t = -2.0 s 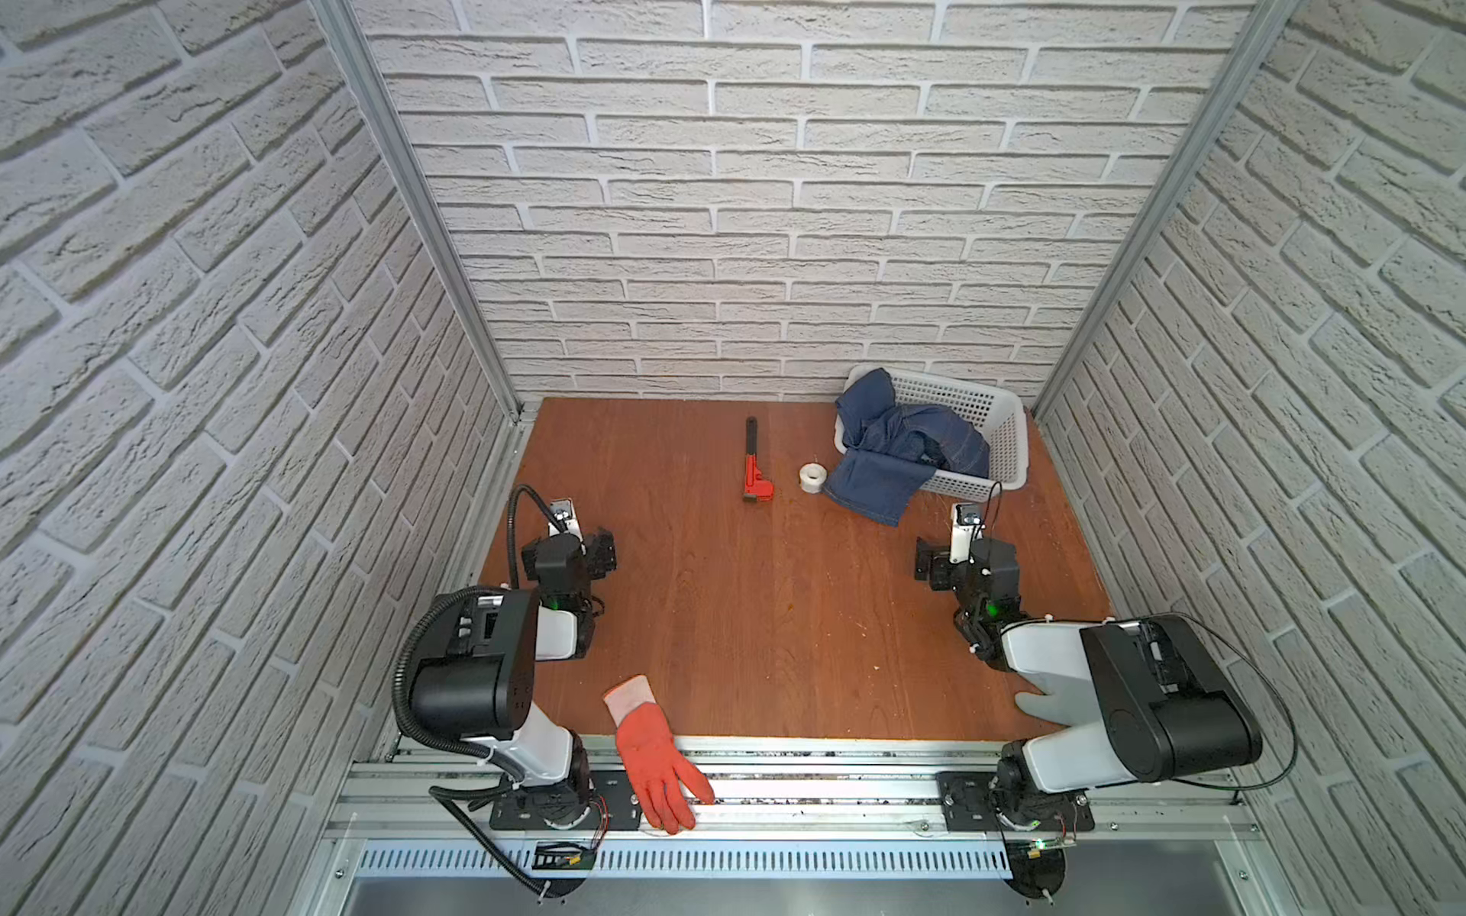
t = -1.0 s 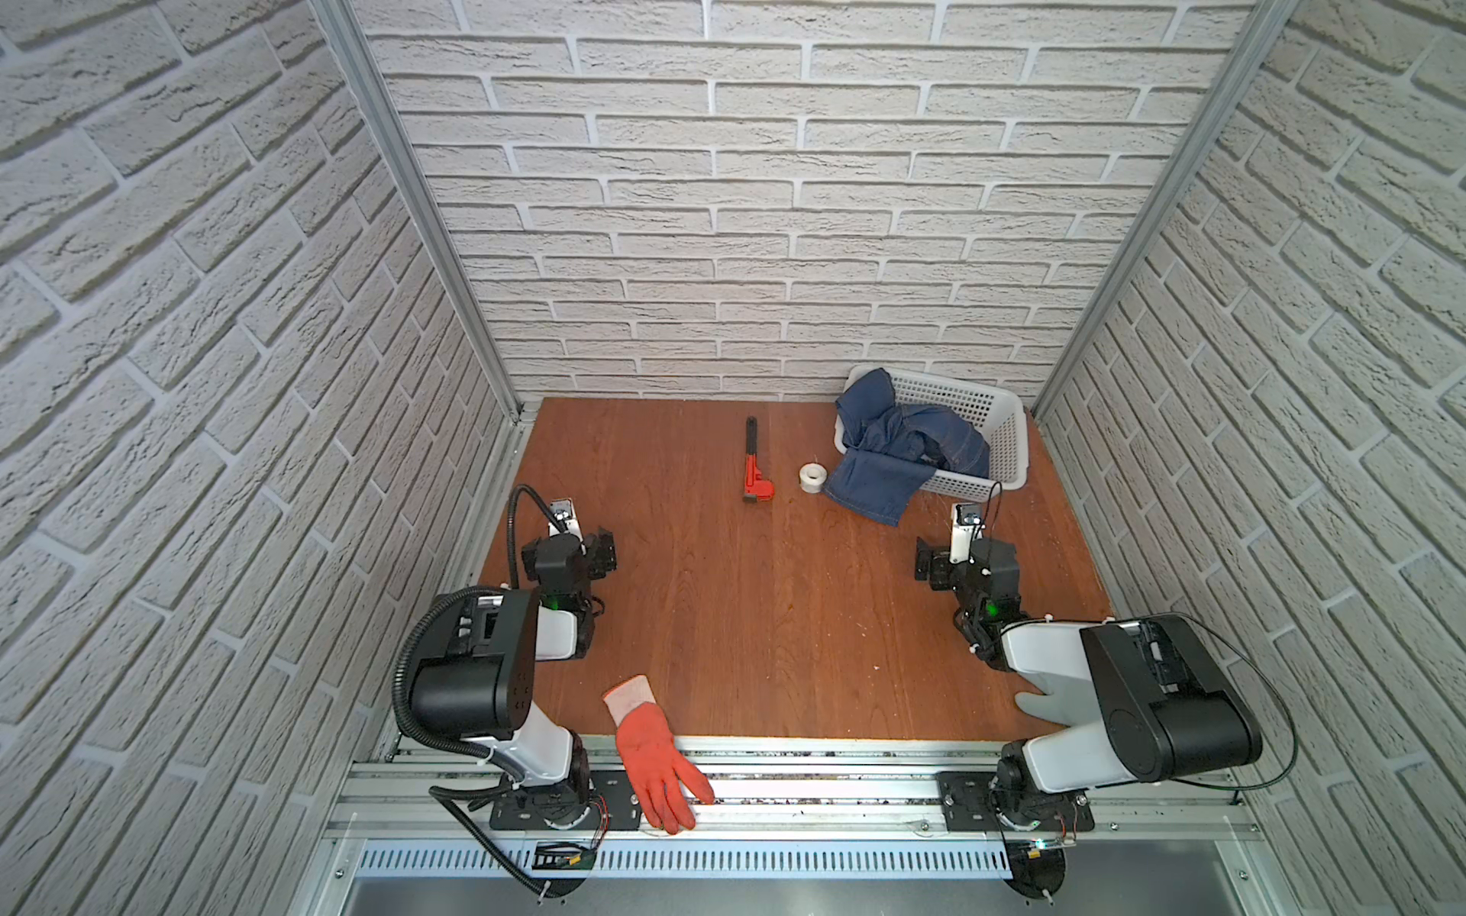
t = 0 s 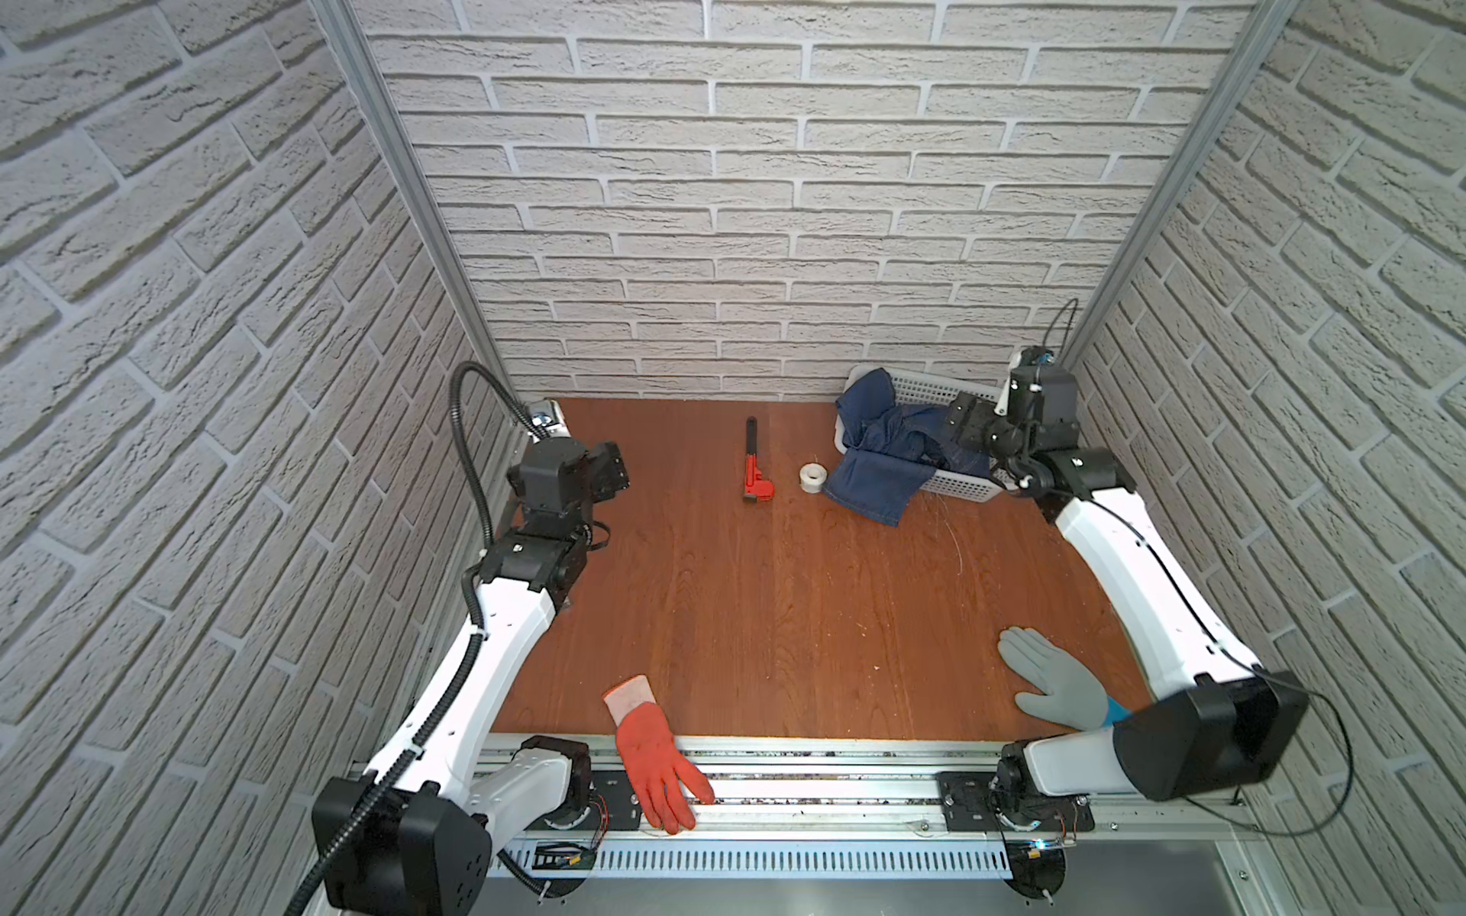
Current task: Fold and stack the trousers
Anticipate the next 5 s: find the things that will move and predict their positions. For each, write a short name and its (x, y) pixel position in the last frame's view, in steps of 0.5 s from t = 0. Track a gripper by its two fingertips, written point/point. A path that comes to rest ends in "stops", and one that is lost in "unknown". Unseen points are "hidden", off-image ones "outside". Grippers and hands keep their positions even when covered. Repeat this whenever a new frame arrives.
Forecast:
blue denim trousers: (898, 444) (898, 444) (898, 444) (896, 444) (889, 382) (871, 374) (804, 398) (751, 419) (825, 589) (838, 586) (838, 586)
robot's left gripper: (548, 460)/(608, 439) (622, 524)/(677, 511) (646, 529)/(699, 519) (651, 526)/(704, 518) (642, 513)/(698, 503) (604, 525)/(664, 510) (587, 543)/(649, 525) (564, 547)/(627, 526) (578, 548)/(641, 529) (624, 578)/(681, 562) (669, 631)/(722, 613)
robot's right gripper: (951, 407)/(1004, 426) (911, 428)/(959, 447) (892, 427)/(934, 451) (900, 433)/(906, 437) (908, 322)/(912, 323) (925, 236)/(930, 236) (803, 359)/(807, 358) (758, 328)/(762, 326) (882, 500)/(919, 500) (964, 510)/(1024, 524) (957, 504)/(1004, 528)

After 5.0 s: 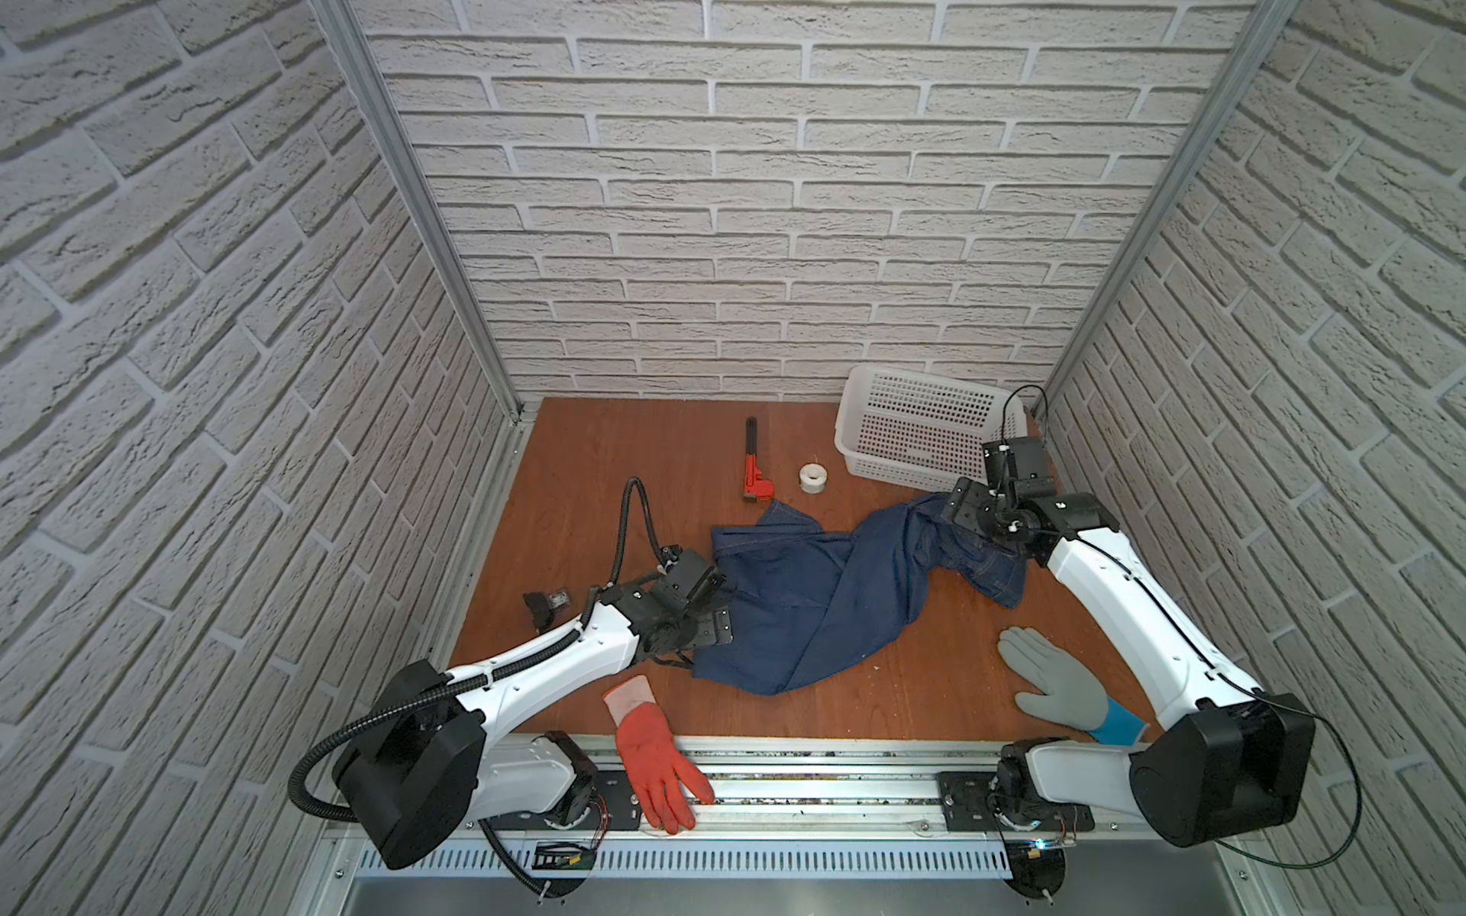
blue denim trousers: (838, 586) (840, 585) (807, 565) (796, 580) stops
robot's left gripper: (670, 633)/(722, 615) (714, 626)/(715, 626) (617, 526)/(617, 526) (549, 547)/(549, 547) (561, 565)/(562, 564) stops
robot's right gripper: (956, 503)/(1003, 527) (966, 520)/(1006, 550) (965, 524)/(1004, 557) (946, 551)/(981, 588) (928, 525)/(970, 552) (876, 533)/(920, 547) (874, 556)/(915, 564) (901, 566)/(901, 566) (914, 534)/(950, 542) (935, 540)/(972, 553) (945, 554)/(953, 558)

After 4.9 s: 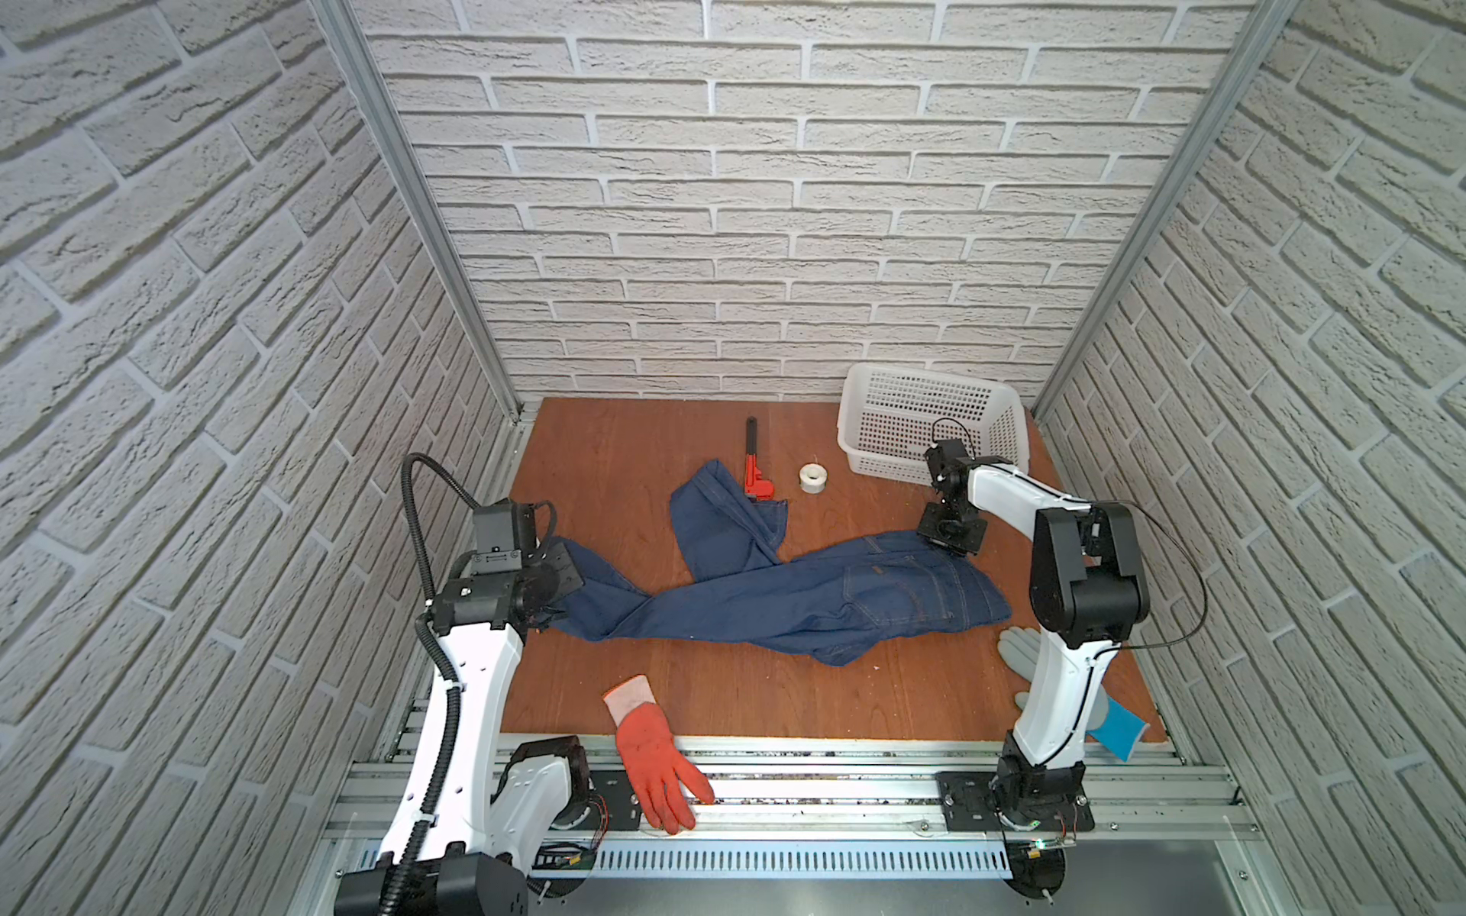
blue denim trousers: (793, 582) (787, 571) (764, 479) (769, 510) (763, 564) (773, 582) (774, 584) (774, 586) (777, 591) stops
robot's left gripper: (559, 568)/(559, 568) (546, 554)/(546, 553) (482, 438)/(482, 438) (486, 466)/(486, 466) (513, 574)/(514, 574) (486, 615)/(512, 582) (492, 596)/(524, 554) (494, 594)/(525, 552) (489, 582)/(520, 540) (506, 552)/(537, 515) (548, 523)/(580, 492)
robot's right gripper: (939, 550)/(953, 555) (968, 526)/(971, 527) (962, 412)/(965, 414) (975, 427)/(978, 428) (981, 561)/(992, 567) (1001, 595)/(1034, 618) (971, 555)/(1008, 579) (969, 603)/(993, 615) (982, 636)/(1006, 647) (974, 651)/(999, 660) (965, 670)/(985, 676)

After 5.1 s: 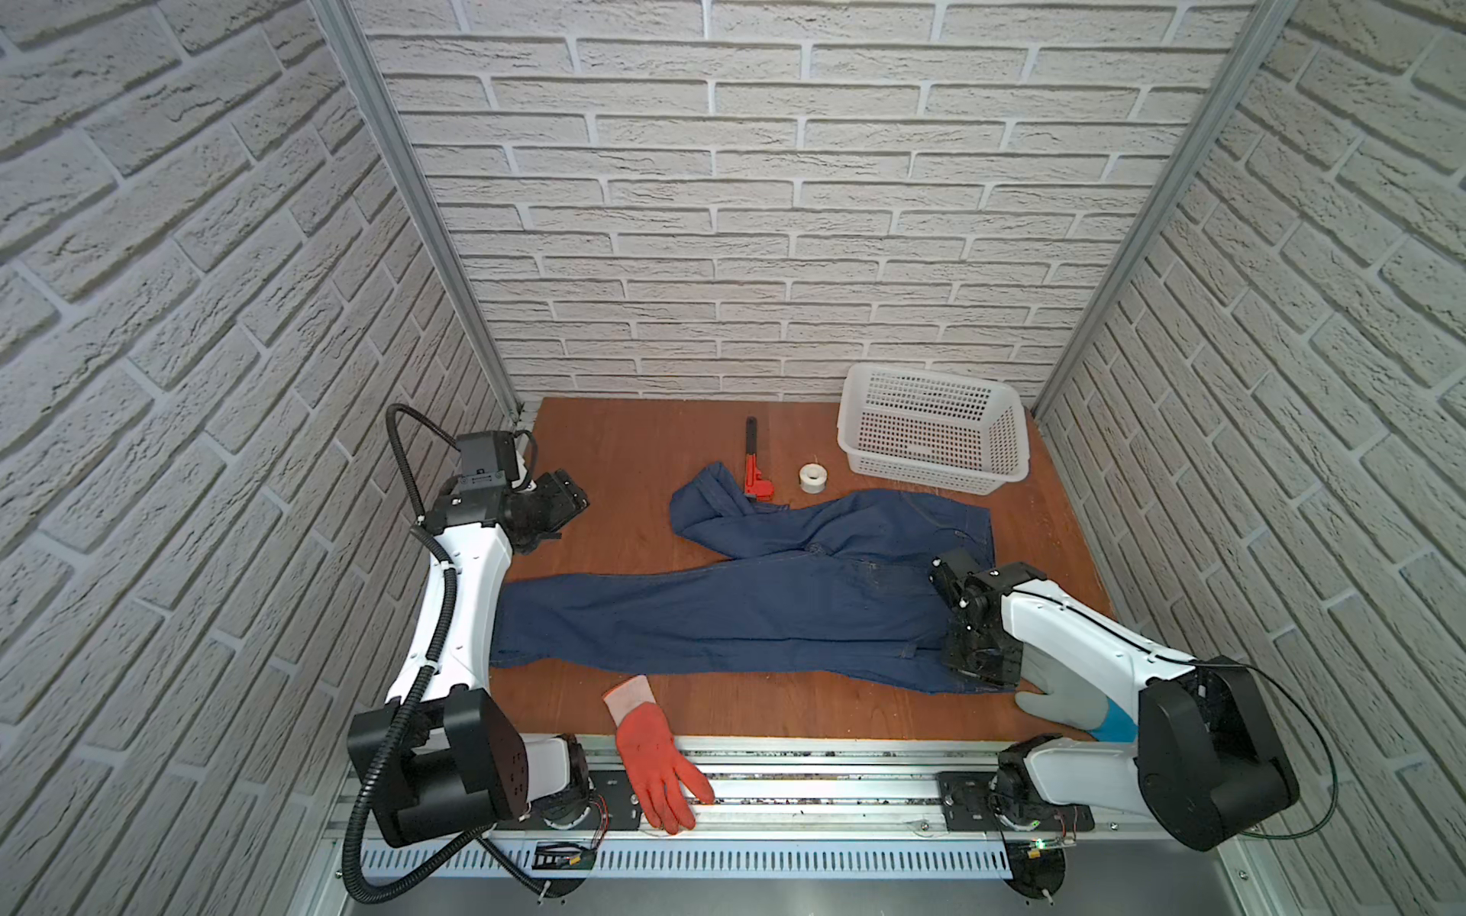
robot's left gripper: (552, 520)/(583, 489) (602, 500)/(635, 474) (667, 498)/(697, 480) (687, 499)/(687, 499) (642, 402)/(643, 402) (604, 442)/(604, 441) (612, 466)/(613, 465) (598, 453)/(632, 435) (598, 538)/(620, 527) (627, 524)/(649, 514) (643, 519)/(666, 510)
robot's right gripper: (968, 679)/(984, 683) (955, 607)/(985, 617) (922, 546)/(949, 555) (922, 543)/(946, 553) (926, 562)/(947, 571) (945, 568)/(964, 576) (954, 559)/(970, 567) (944, 550)/(961, 558) (934, 541)/(950, 549) stops

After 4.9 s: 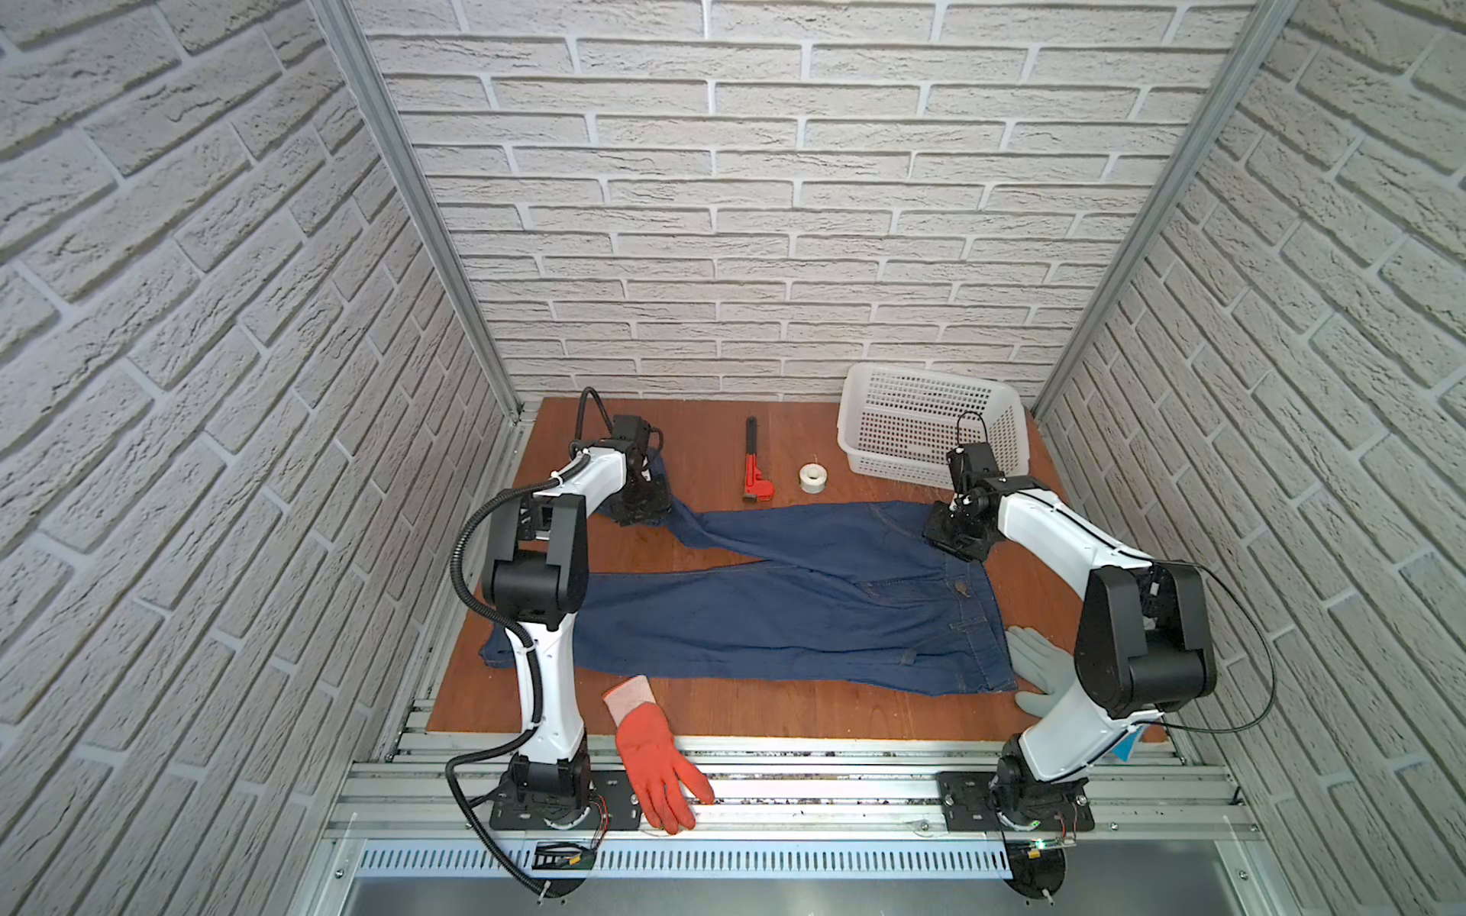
robot's left gripper: (642, 519)/(665, 510) (645, 520)/(657, 516) (614, 542)/(641, 533) (611, 541)/(640, 532) (623, 557)/(640, 551) (529, 470)/(530, 470) (494, 489)/(495, 489) (466, 468)/(467, 467) (512, 470)/(512, 470) (496, 474)/(532, 451) (517, 543)/(554, 514)
robot's right gripper: (929, 542)/(945, 549) (928, 543)/(944, 550) (928, 541)/(944, 548) (928, 540)/(943, 547) (928, 540)/(943, 547) (926, 540)/(942, 547) (921, 545)/(936, 552) (932, 557)/(946, 563) (963, 553)/(978, 562) (962, 504)/(987, 519) (962, 519)/(985, 534)

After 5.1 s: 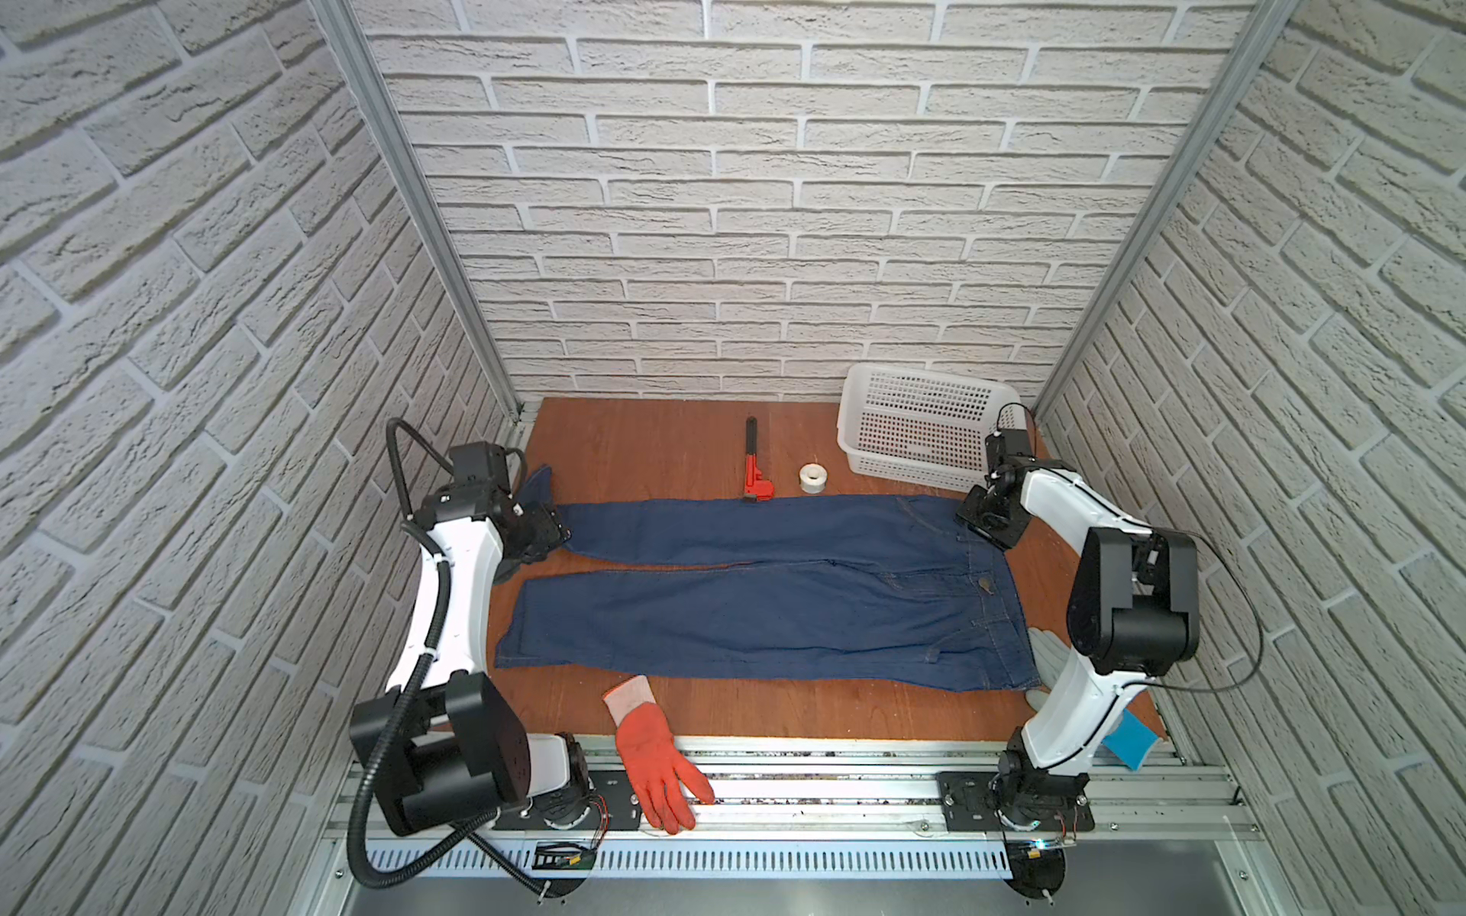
robot's left gripper: (521, 560)/(558, 529) (535, 644)/(569, 597) (557, 682)/(588, 629) (553, 696)/(582, 640) (561, 663)/(565, 655) (563, 655)/(563, 655) (546, 627)/(546, 627) (525, 542)/(526, 540) (525, 669)/(542, 621) (549, 672)/(557, 645) (539, 682)/(552, 631)
robot's right gripper: (965, 525)/(989, 541) (981, 573)/(1006, 596) (970, 623)/(997, 651) (980, 667)/(1008, 696) (966, 681)/(994, 710) (964, 668)/(983, 696) (980, 640)/(981, 641) (982, 570)/(983, 572) (991, 571)/(992, 572) (1000, 566)/(1000, 567) (1004, 563)/(1004, 564)

